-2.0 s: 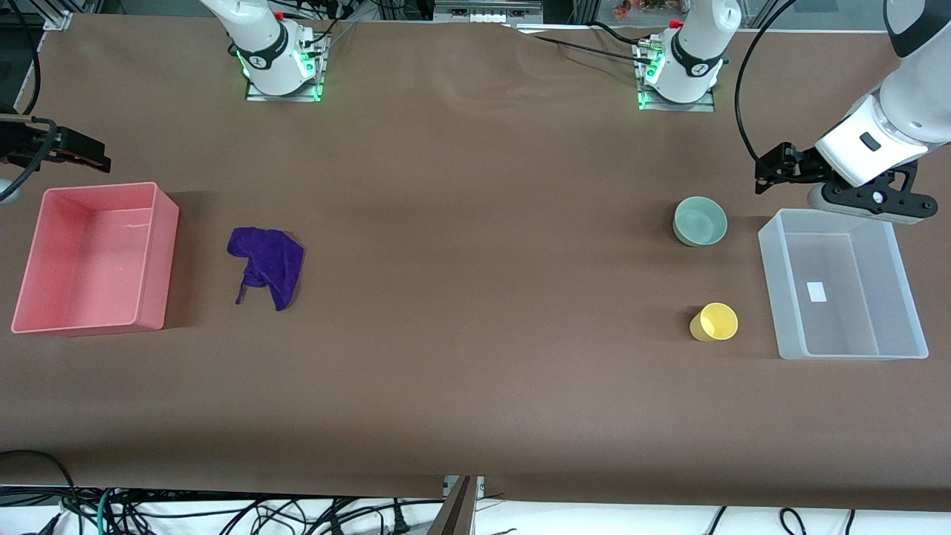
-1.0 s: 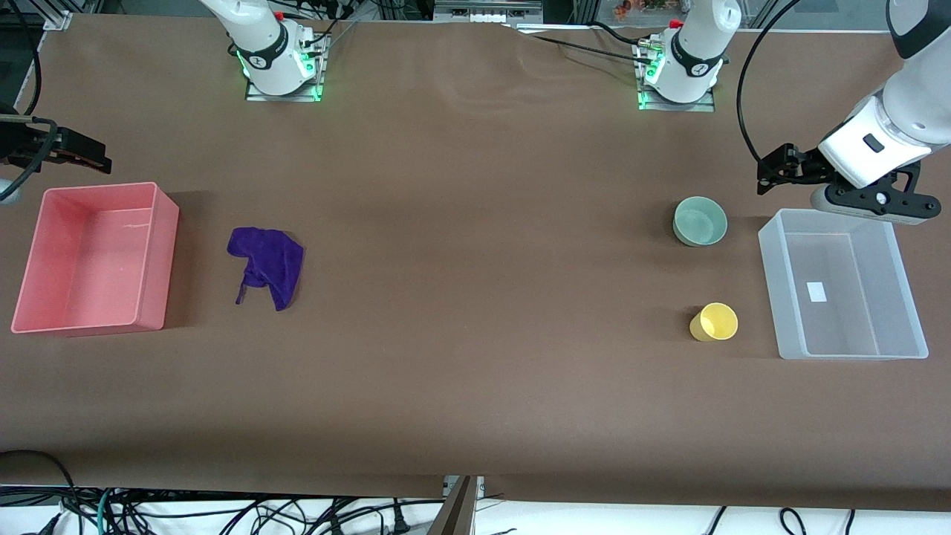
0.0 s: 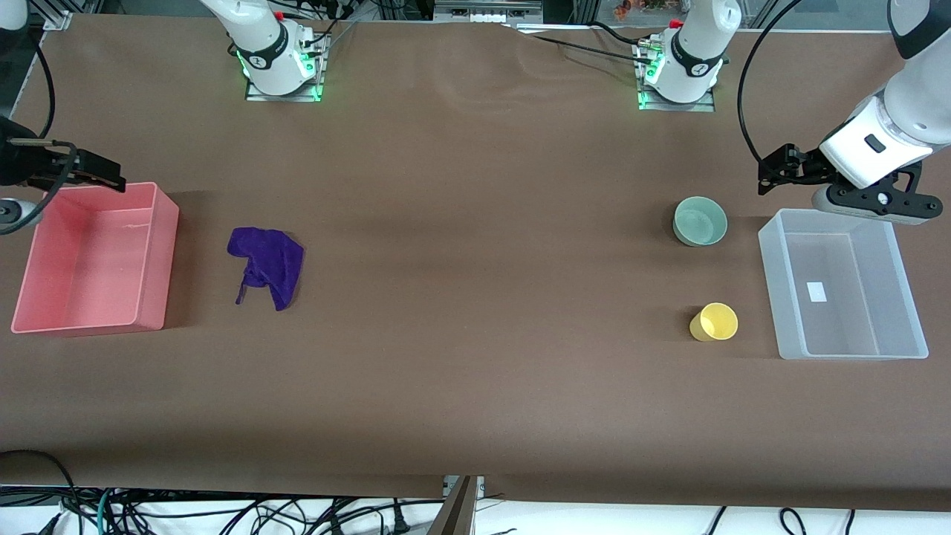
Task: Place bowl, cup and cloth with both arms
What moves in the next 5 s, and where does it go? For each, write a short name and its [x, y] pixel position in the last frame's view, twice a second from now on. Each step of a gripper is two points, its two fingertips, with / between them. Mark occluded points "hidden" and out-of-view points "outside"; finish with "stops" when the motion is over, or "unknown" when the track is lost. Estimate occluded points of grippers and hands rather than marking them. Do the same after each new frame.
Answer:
purple cloth: [267, 263] [267, 263] [267, 263] [267, 263] [267, 263] [270, 266] [254, 263] [162, 233] [78, 214] [108, 218] [117, 224]
green bowl: [700, 221] [700, 221] [700, 221] [700, 221] [700, 221] [700, 221] [708, 222] [774, 210] [837, 243] [822, 273] [822, 272]
robot's left gripper: [763, 189]/[821, 198] [765, 189]/[823, 198] [741, 188]/[791, 202] [723, 207]/[755, 235] [708, 219]/[733, 249] [705, 234]/[716, 249] [718, 243]/[718, 244] [802, 229]/[803, 230] [858, 265]/[859, 266] [848, 274]/[864, 291] [816, 270]/[852, 301]
robot's right gripper: [59, 187]/[121, 186] [112, 219]/[166, 216] [189, 255]/[233, 251] [226, 255]/[265, 252] [246, 264]/[282, 260] [264, 265]/[278, 264] [249, 263]/[252, 263] [144, 235]/[147, 234] [64, 218]/[67, 217] [101, 220]/[104, 219] [115, 229]/[118, 228]

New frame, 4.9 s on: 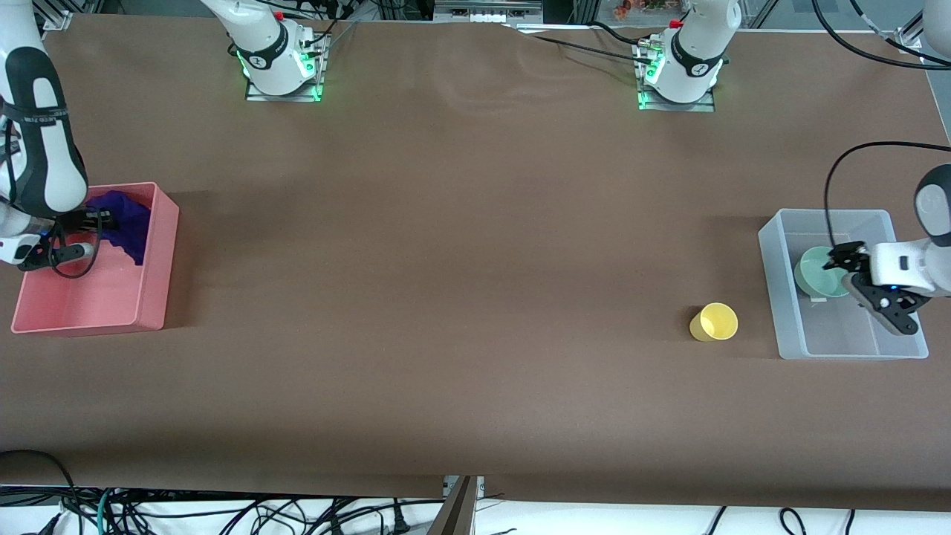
yellow cup: [713, 322] [713, 322] [725, 315] [736, 306] [780, 260] [849, 238] [835, 254] [835, 267] stops
robot's left gripper: [829, 267]/[863, 300] [759, 314]/[802, 329] [725, 326]/[748, 333] [732, 330]/[734, 330] [795, 264]/[796, 265] [860, 244]/[862, 245] [846, 255]/[851, 258] [858, 244]/[893, 262] [838, 214]/[884, 234] [786, 178]/[840, 199] [788, 174]/[844, 192]
robot's right gripper: [113, 226]/[116, 225] [110, 235]/[124, 231] [42, 239]/[87, 227] [57, 211]/[116, 205] [38, 188]/[99, 182] [10, 156]/[75, 155] [35, 155]/[97, 156] stops

